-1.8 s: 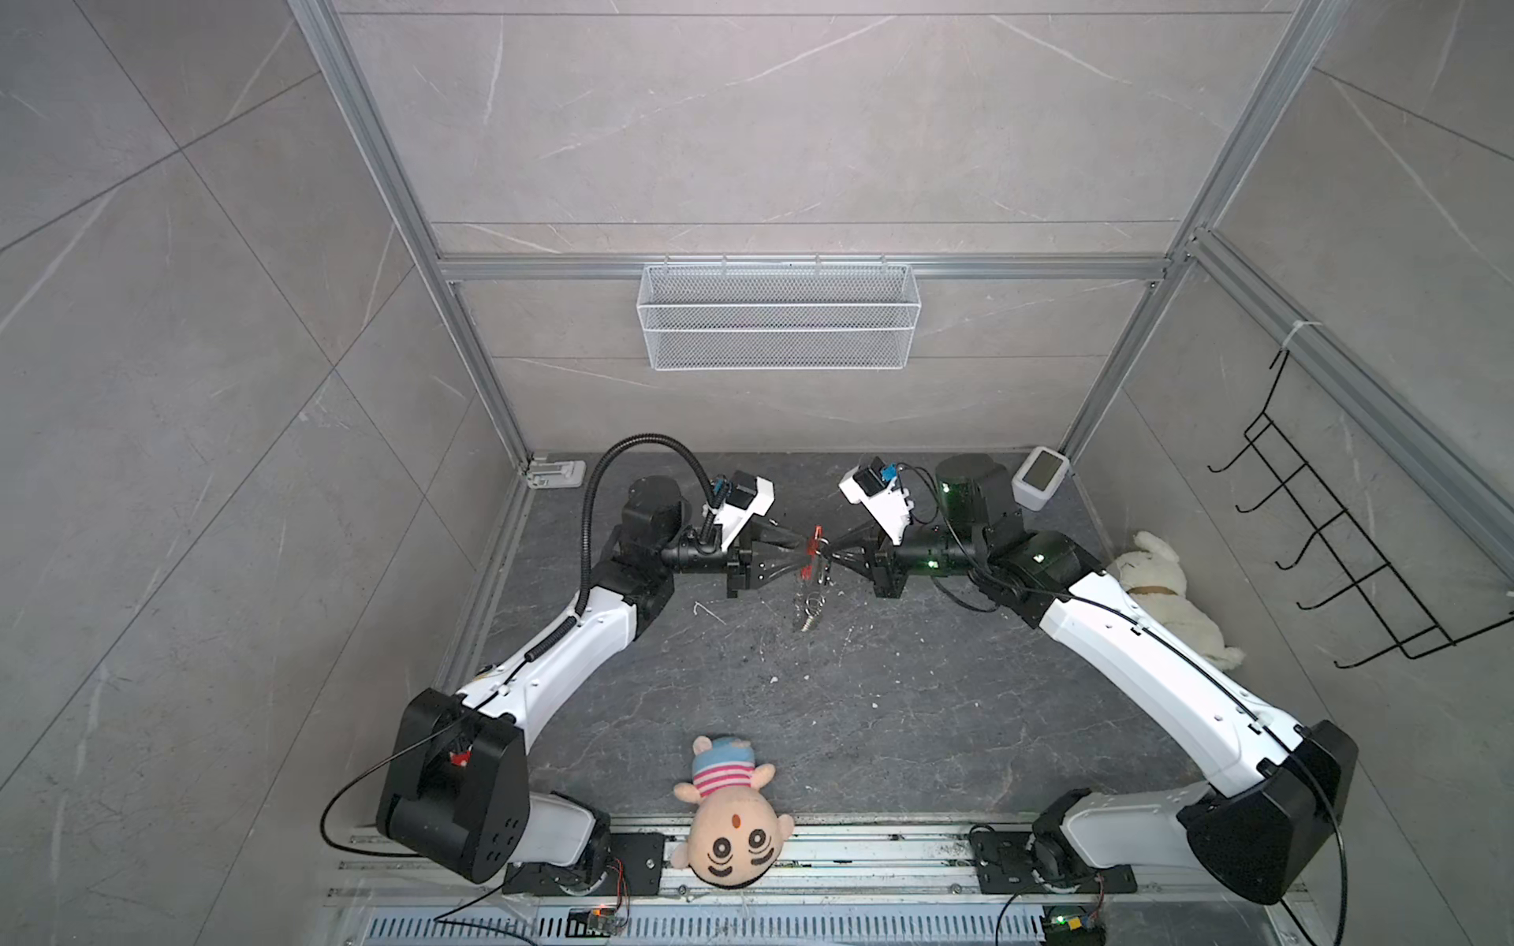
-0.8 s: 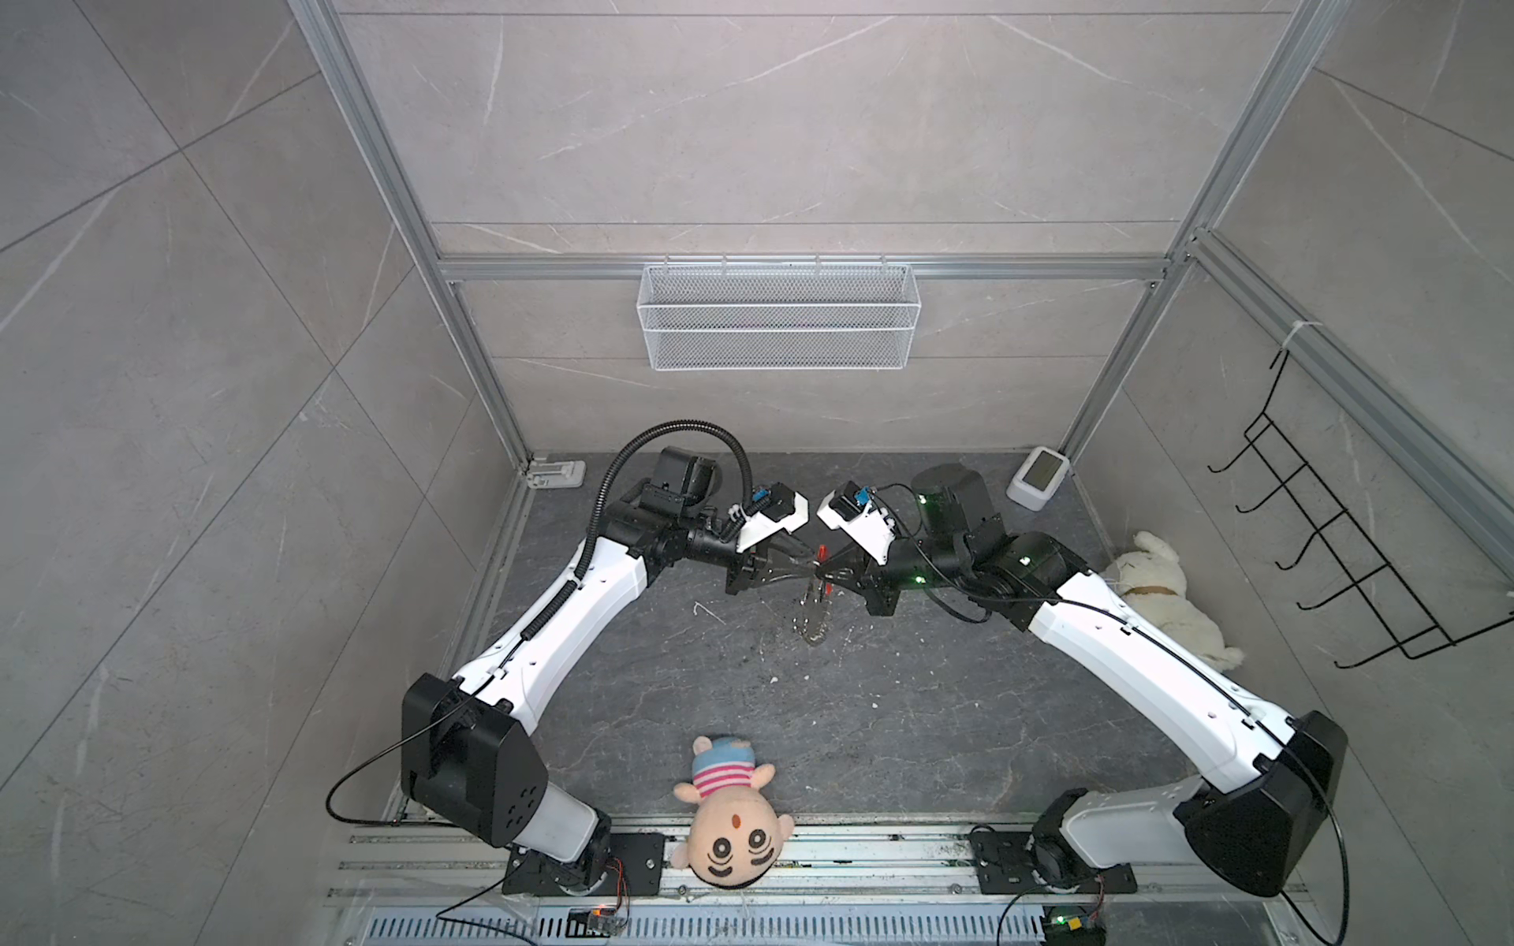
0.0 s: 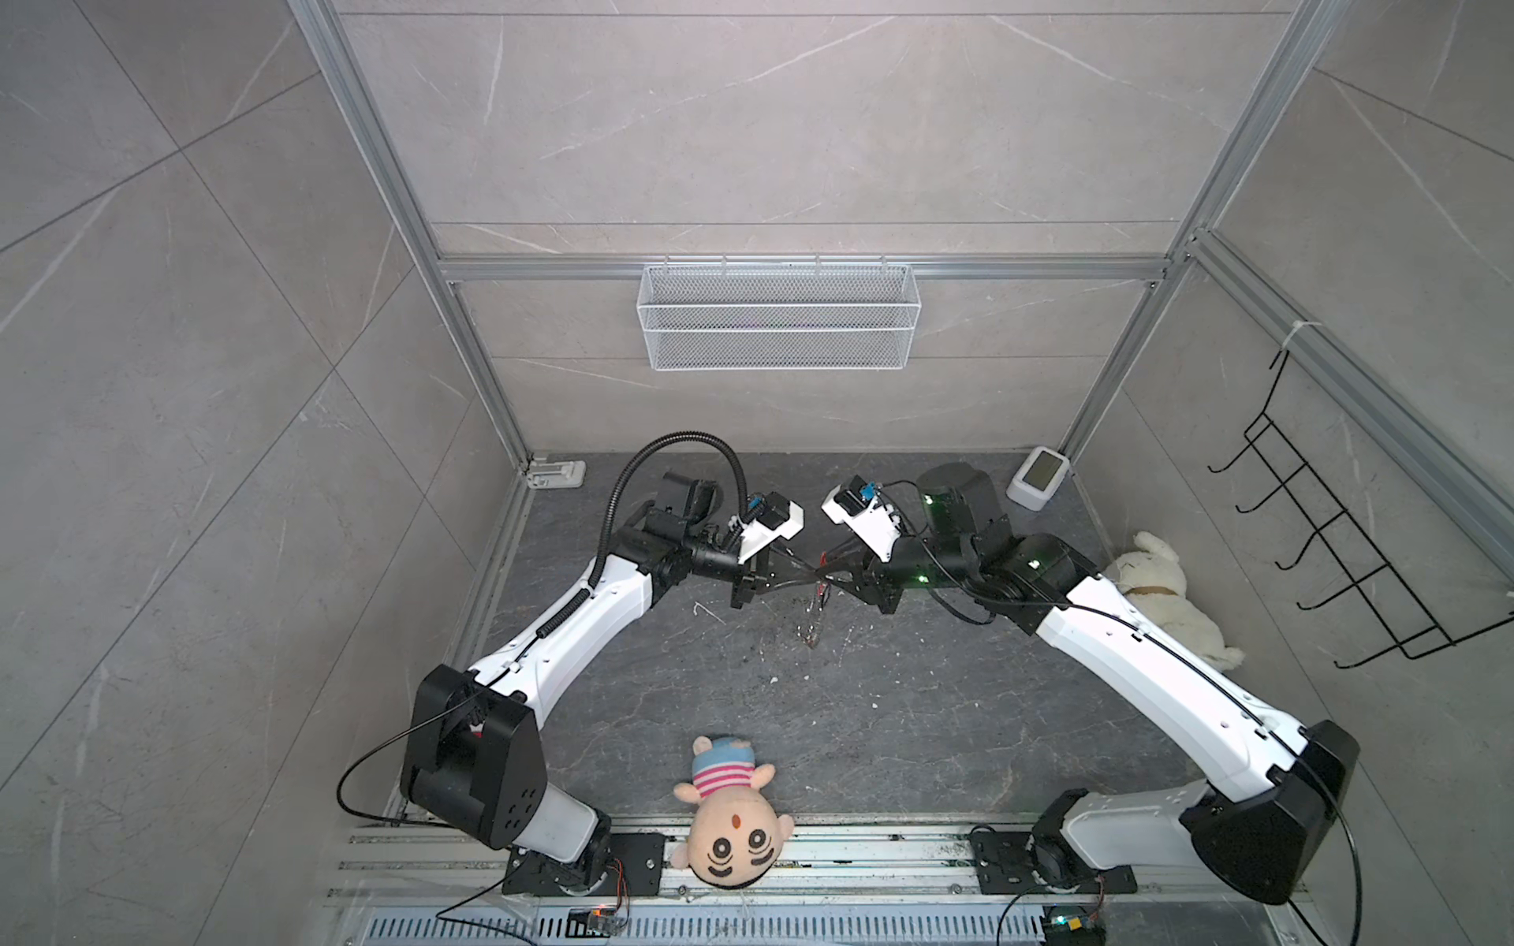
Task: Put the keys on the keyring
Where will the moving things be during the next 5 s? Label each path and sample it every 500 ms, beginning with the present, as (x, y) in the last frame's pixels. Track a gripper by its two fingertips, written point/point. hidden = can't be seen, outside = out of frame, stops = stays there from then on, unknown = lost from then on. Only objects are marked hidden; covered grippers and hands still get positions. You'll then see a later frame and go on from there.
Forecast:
metal keyring with red handle: (818, 591) (816, 563) (816, 563) (812, 562) (816, 548) (812, 546) (808, 540) (804, 533) (811, 535) stops
key with black tag: (826, 594) (833, 565) (828, 561) (823, 557) (824, 552) (824, 546) (821, 540) (815, 538) (821, 538) stops
left gripper: (816, 570)/(816, 579) (814, 537)/(814, 546) (812, 535)/(812, 545) (809, 531)/(809, 539) (810, 520)/(810, 528) (808, 520)/(808, 527) (802, 515)/(802, 522) (799, 512)/(799, 519) (809, 517)/(809, 524) stops
right gripper: (821, 561)/(821, 575) (837, 549)/(837, 563) (829, 544)/(829, 554) (821, 542)/(821, 549) (822, 547)/(822, 556) (825, 535)/(823, 556) (818, 532)/(817, 551) (806, 535)/(805, 551) (807, 542)/(806, 562) (826, 530)/(826, 545) (827, 522)/(827, 534)

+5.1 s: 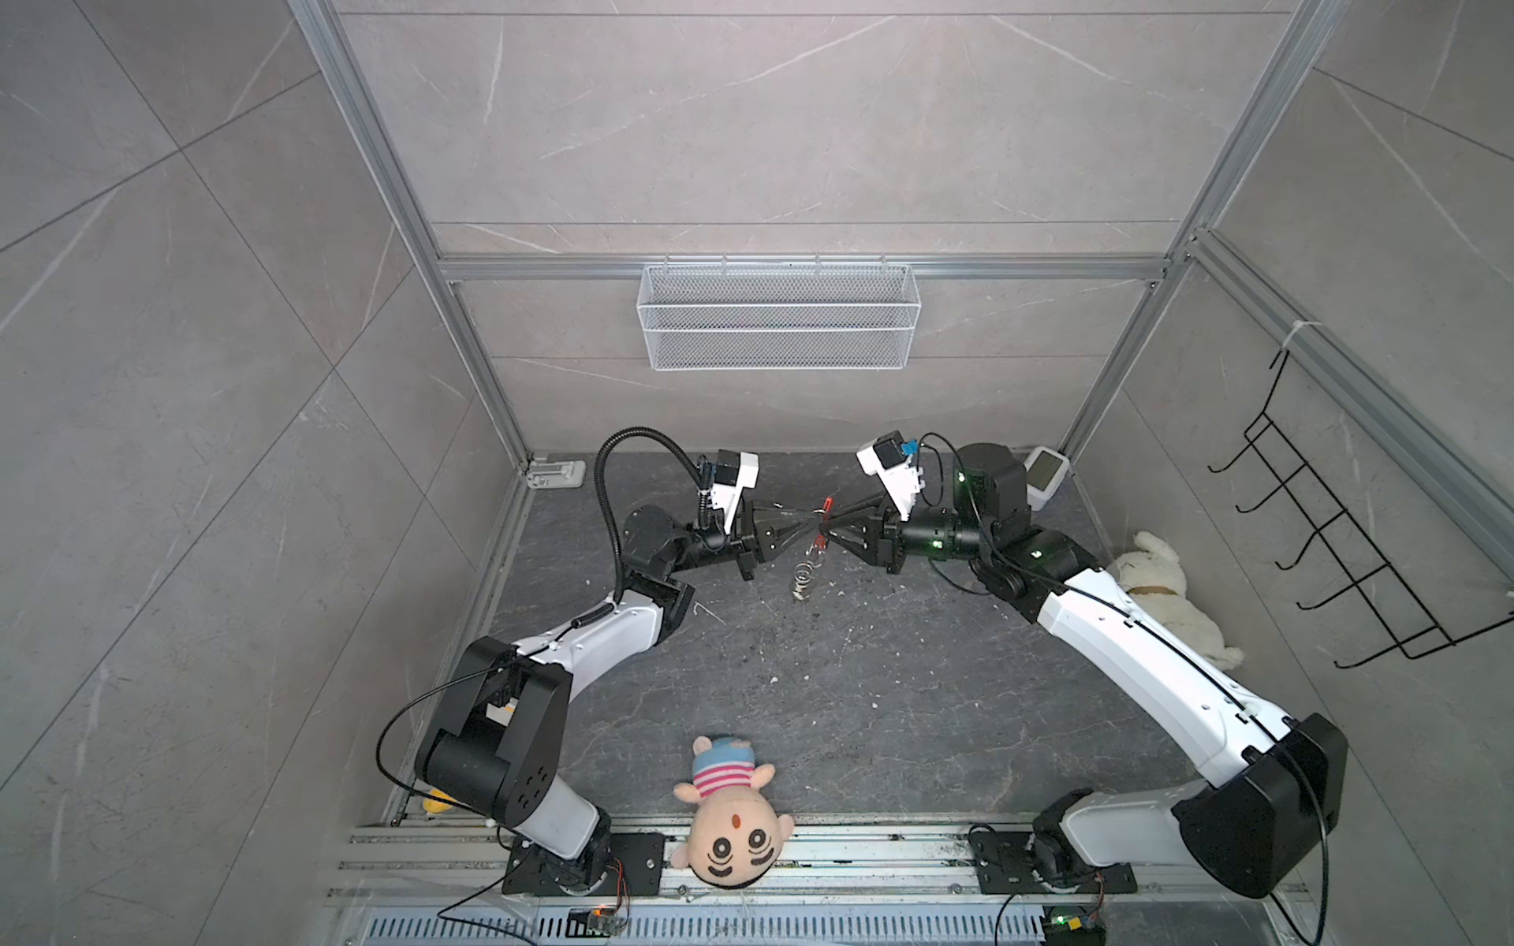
metal keyring with red handle: (814, 546) (816, 551) (803, 573) (800, 582) (801, 590) (798, 596) (797, 589) (795, 572) (800, 565) (791, 564) (785, 556)
key with black tag: (823, 544) (823, 542) (813, 562) (808, 577) (805, 587) (804, 591) (804, 589) (804, 565) (809, 556) (811, 557) (811, 542)
left gripper: (811, 518)/(811, 525) (811, 516)/(811, 525) (800, 546)/(800, 554) (795, 564)/(795, 571) (793, 568)/(793, 575) (794, 566)/(794, 573) (795, 563)/(795, 570) (797, 542)/(797, 549) (800, 525)/(800, 532) (790, 512)/(790, 521) (781, 506)/(781, 516)
right gripper: (826, 520)/(826, 532) (826, 520)/(826, 527) (812, 542)/(812, 549) (805, 558)/(805, 565) (801, 567)/(801, 574) (801, 567)/(801, 574) (802, 565)/(802, 572) (818, 546)/(818, 553) (811, 530)/(811, 542) (808, 525)/(808, 535) (804, 520)/(804, 527)

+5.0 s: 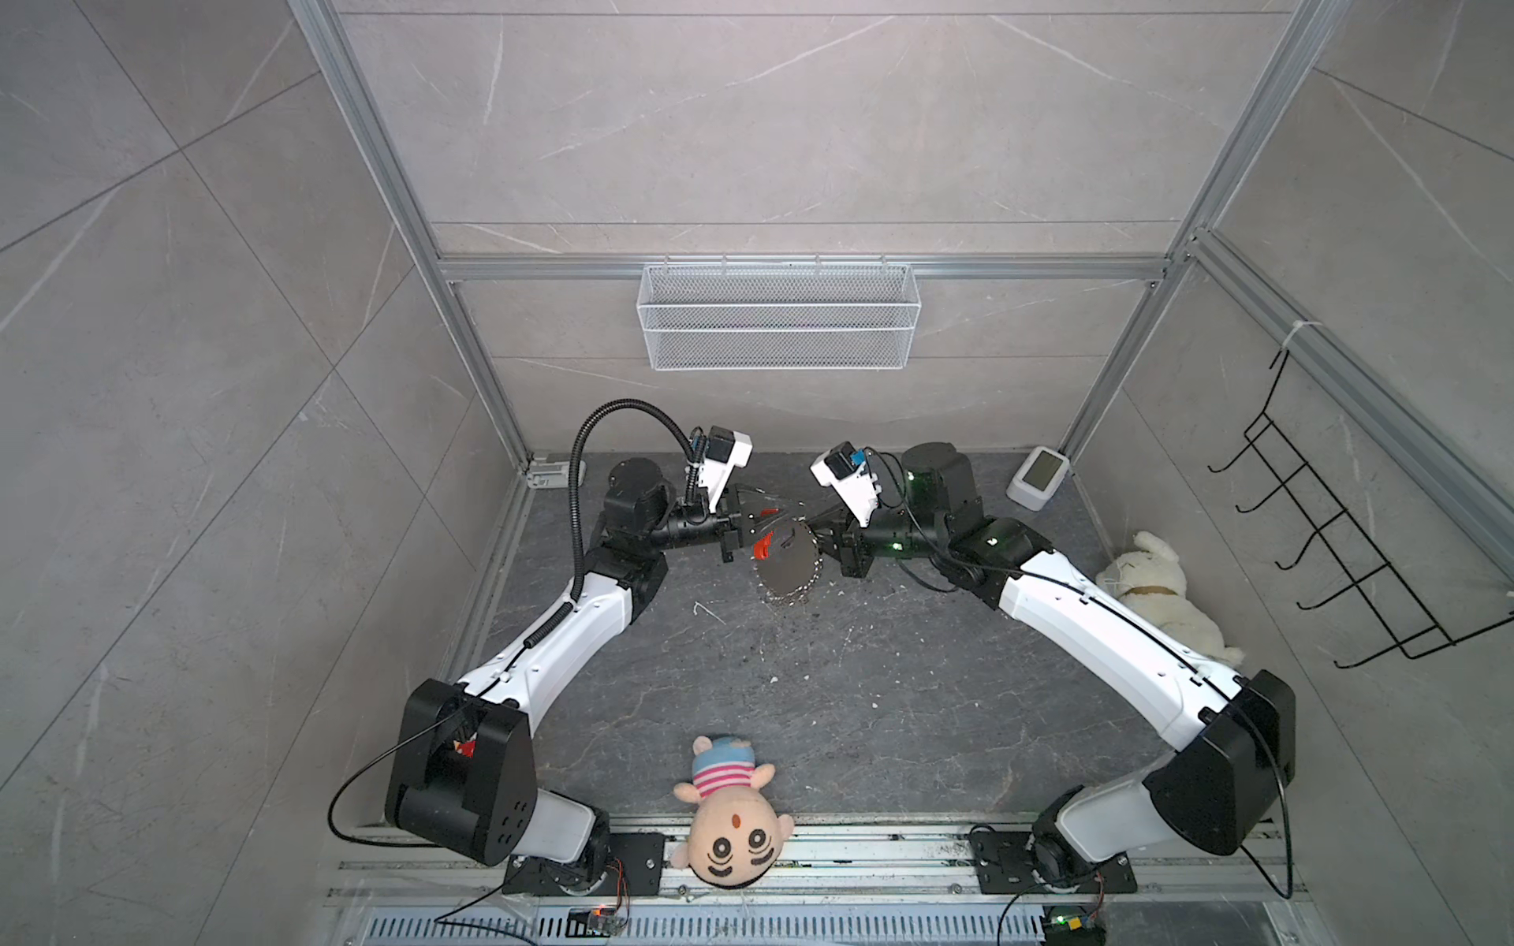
metal keyring with red handle: (785, 556) (790, 549) (795, 542) (804, 546) (818, 544) (811, 565) (800, 575) (799, 562) (802, 544) (804, 525) (792, 532)
left gripper: (781, 506)/(781, 516) (789, 507)/(789, 517) (797, 508)/(797, 518) (797, 506)/(797, 513) (807, 504)/(804, 525) (797, 516)/(800, 539) (799, 529)/(798, 545) (801, 523)/(799, 536) (803, 512)/(802, 522) stops

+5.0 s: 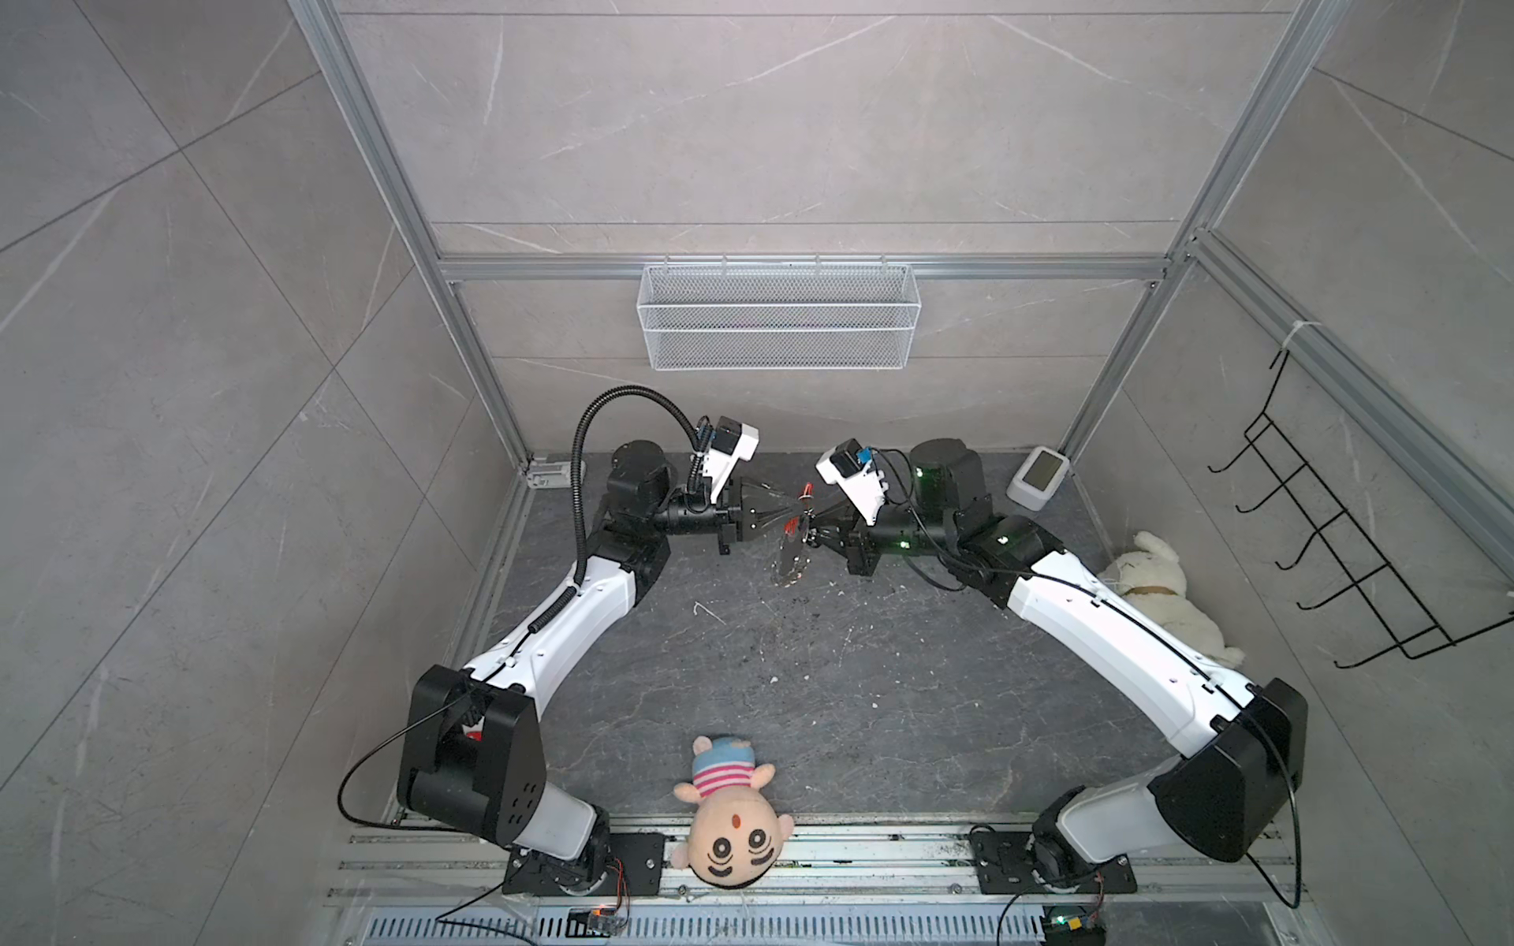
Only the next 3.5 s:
metal keyring with red handle: (792, 532) (804, 528) (807, 550) (800, 584) (804, 575) (818, 568) stops
key with black tag: (809, 527) (817, 523) (822, 538) (812, 572) (803, 595) (802, 617) stops
left gripper: (797, 504)/(797, 511) (801, 502)/(801, 511) (801, 524)/(801, 533) (795, 563)/(795, 570) (788, 585)/(786, 594) (736, 576)/(729, 604) (670, 618)/(666, 644) (643, 613)/(643, 639)
right gripper: (804, 520)/(804, 532) (812, 516)/(812, 528) (817, 528)/(818, 538) (805, 561)/(807, 570) (795, 581)/(800, 590) (866, 577)/(871, 594) (934, 601)/(936, 626) (949, 605)/(949, 631)

